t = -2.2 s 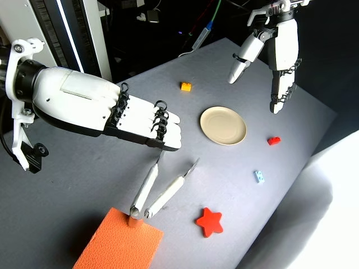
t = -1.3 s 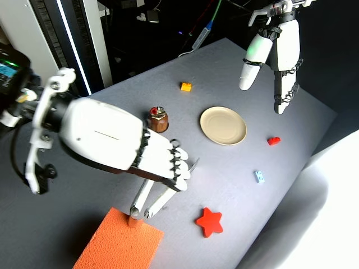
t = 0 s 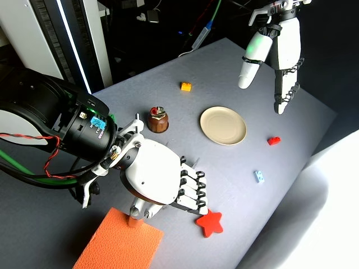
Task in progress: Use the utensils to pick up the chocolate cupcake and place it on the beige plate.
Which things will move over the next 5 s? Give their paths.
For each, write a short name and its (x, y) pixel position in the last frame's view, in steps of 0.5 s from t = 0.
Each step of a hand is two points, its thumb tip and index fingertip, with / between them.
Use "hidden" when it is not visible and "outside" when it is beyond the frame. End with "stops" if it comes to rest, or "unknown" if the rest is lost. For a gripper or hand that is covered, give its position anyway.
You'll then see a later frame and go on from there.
left robot hand: (150, 183)/(202, 179) (148, 185)/(199, 181) (146, 188)/(197, 184) (146, 189)/(197, 186) (147, 189)/(197, 186) (147, 189)/(196, 187) (147, 189)/(193, 188) (147, 190)/(186, 190) (147, 190)/(181, 191) (148, 190)/(178, 191) (148, 187)/(178, 189)

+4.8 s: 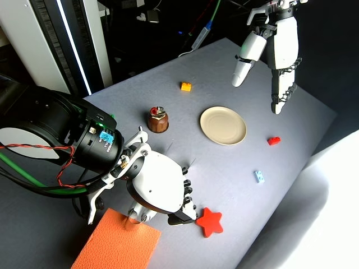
white-handled metal tongs: (158, 187) (163, 184) (164, 178) (162, 171) (154, 147) (151, 130) (153, 124) (155, 122) (156, 127) (156, 131) (156, 134)
left robot hand: (148, 189)/(177, 191) (150, 185)/(179, 188) (149, 179)/(181, 182) (146, 171)/(183, 175) (138, 148)/(180, 153) (135, 134)/(176, 136) (138, 130)/(177, 129) (141, 129)/(179, 126) (141, 136)/(177, 132) (141, 139)/(177, 135) (143, 142)/(177, 138)

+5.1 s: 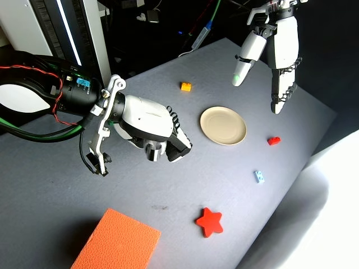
white-handled metal tongs: (156, 135) (157, 136) (156, 136) (157, 134) (164, 127) (191, 143) (207, 137) (222, 132) (231, 131) (230, 137) (229, 138)
left robot hand: (144, 143)/(177, 139) (144, 145)/(176, 140) (144, 145)/(172, 140) (145, 145)/(170, 139) (153, 137)/(179, 132) (179, 149)/(206, 149) (195, 143)/(222, 142) (210, 138)/(237, 136) (220, 137)/(246, 134) (219, 144)/(245, 140) (219, 146)/(245, 141)

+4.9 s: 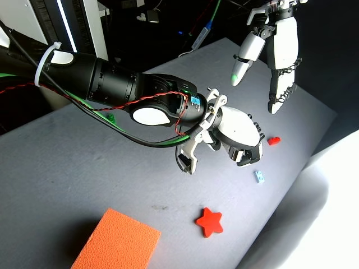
white-handled metal tongs: (229, 138) (229, 138) (229, 138) (230, 138) (230, 138) (232, 137) (235, 133) (226, 123) (177, 138) (161, 142) (162, 145)
left robot hand: (219, 146)/(245, 141) (219, 146)/(246, 141) (219, 146)/(248, 140) (219, 146)/(250, 140) (220, 146)/(252, 139) (221, 145)/(256, 137) (225, 142)/(263, 133) (215, 136)/(259, 125) (163, 145)/(205, 141) (147, 149)/(186, 145) (149, 149)/(186, 148)

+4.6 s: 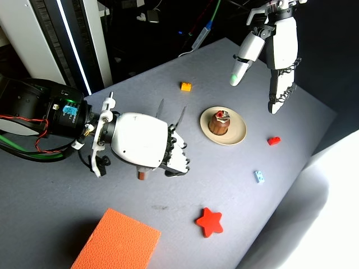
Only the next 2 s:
white-handled metal tongs: (158, 142) (164, 145) (169, 148) (163, 151) (155, 152)
left robot hand: (144, 150)/(182, 146) (150, 149)/(186, 149) (156, 148)/(190, 152) (155, 135)/(198, 152) (151, 119)/(205, 150)

